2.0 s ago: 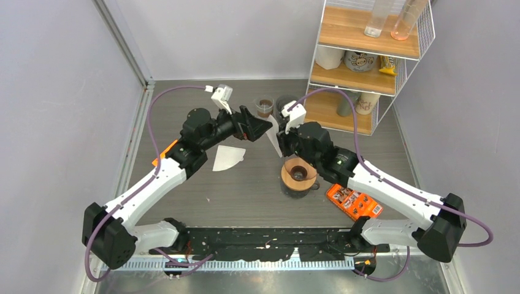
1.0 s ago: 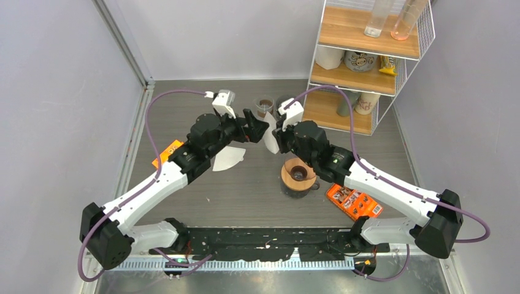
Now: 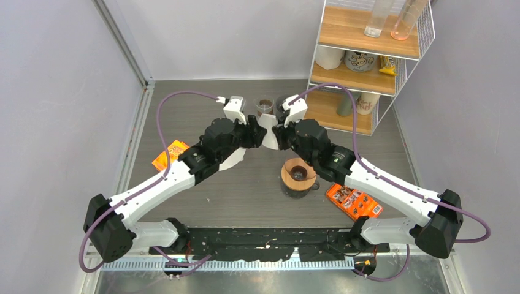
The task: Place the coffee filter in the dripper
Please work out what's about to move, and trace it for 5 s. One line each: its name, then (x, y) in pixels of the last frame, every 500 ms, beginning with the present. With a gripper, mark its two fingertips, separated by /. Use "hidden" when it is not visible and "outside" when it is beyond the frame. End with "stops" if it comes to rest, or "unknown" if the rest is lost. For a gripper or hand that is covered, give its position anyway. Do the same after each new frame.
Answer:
white paper coffee filter: (269, 132) (265, 132) (268, 133) (276, 135) (288, 140) (298, 150) (305, 158) (304, 159) stops
robot's left gripper: (254, 127)/(266, 129) (249, 129)/(251, 129) (249, 131)/(256, 131) (239, 128)/(261, 134) (221, 126)/(244, 125) stops
robot's right gripper: (273, 128)/(274, 128) (277, 130)/(277, 130) (279, 131)/(279, 130) (281, 134)/(282, 134) (310, 142)/(310, 141) (312, 164)/(313, 164) (309, 161)/(310, 161) (310, 164)/(311, 164) (310, 166)/(311, 166) (309, 162)/(314, 162) (311, 153)/(320, 153)

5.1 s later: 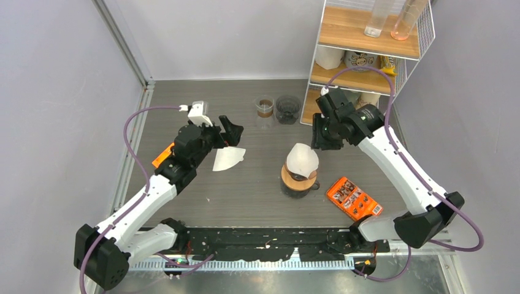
robot's right gripper: (312, 147)/(321, 148) (303, 155)/(308, 154) (304, 166)/(309, 166) (300, 166)/(305, 166) (299, 167)/(304, 167) (298, 170)/(303, 170) (297, 170)/(302, 170) (297, 168)/(303, 168) (303, 170)/(310, 170) stops

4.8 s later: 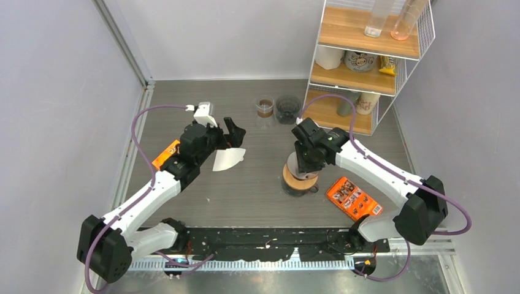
robot's left gripper: (223, 130)/(244, 130) (223, 130)/(244, 130) (223, 130)/(244, 130) (224, 131)/(245, 130) (224, 131)/(245, 130) (213, 135)/(235, 133) (214, 137)/(236, 133) (225, 128)/(247, 123) (240, 112)/(262, 107) (268, 109)/(286, 110) (276, 113)/(293, 115)
robot's right gripper: (300, 171)/(306, 170) (300, 170)/(307, 169) (300, 168)/(307, 167) (298, 162)/(310, 161) (308, 140)/(335, 140) (331, 135)/(356, 143) (343, 139)/(367, 149) (342, 136)/(366, 146) stops

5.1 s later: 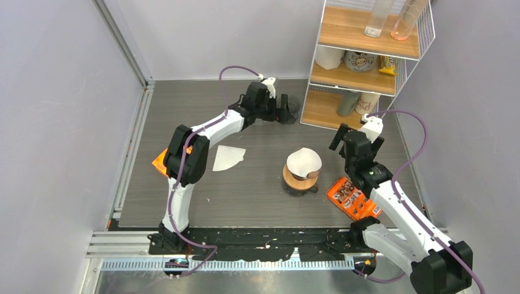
smoky transparent cone dripper: (288, 109) (288, 109) (288, 109) (288, 109) (288, 109) (288, 110) (286, 108) (284, 107) (286, 99) (279, 86) (259, 80)
robot's left gripper: (274, 114)/(291, 116) (276, 115)/(292, 116) (280, 115)/(293, 115) (283, 116)/(291, 116) (284, 115)/(290, 115) (285, 119)/(292, 119) (287, 119)/(290, 119) (283, 120)/(285, 120) (285, 113)/(288, 114) (278, 101)/(281, 102) (249, 97)/(252, 97)

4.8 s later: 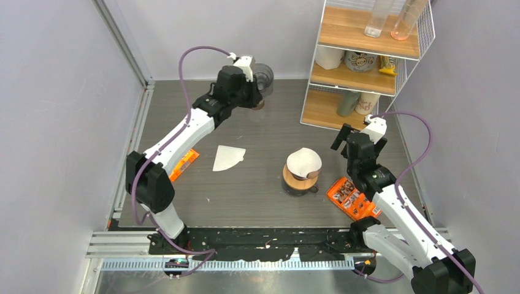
robot's left gripper: (258, 96)/(261, 97) (252, 96)/(255, 96) (253, 96)/(256, 96) (254, 96)/(257, 96) (249, 95)/(261, 96) (232, 96)/(255, 97) (210, 149)/(233, 147) (211, 158)/(232, 155) (214, 162)/(230, 158) (218, 162)/(229, 160) (227, 163)/(230, 162)

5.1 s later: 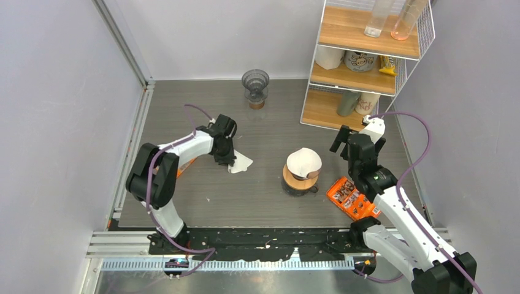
white paper coffee filter: (238, 161) (244, 144) (252, 128) (257, 127) (260, 128) (262, 128) (265, 130) (265, 139) (262, 159) stops
robot's left gripper: (230, 164)/(232, 164) (233, 147)/(236, 147) (243, 133)/(245, 133) (253, 132)/(255, 133) (255, 133)/(257, 133) (255, 132)/(258, 133) (241, 130)/(255, 135) (238, 130)/(250, 147) (251, 147)/(253, 161) (255, 159)/(255, 161) (254, 155)/(254, 156)
robot's right gripper: (339, 139)/(363, 147) (317, 133)/(339, 135) (274, 138)/(288, 133) (263, 138)/(274, 133) (262, 136)/(267, 133) (265, 135)/(265, 135) (271, 131)/(271, 131) (274, 149)/(274, 148) (270, 160)/(270, 160) (268, 156)/(268, 155) (265, 156)/(274, 135)

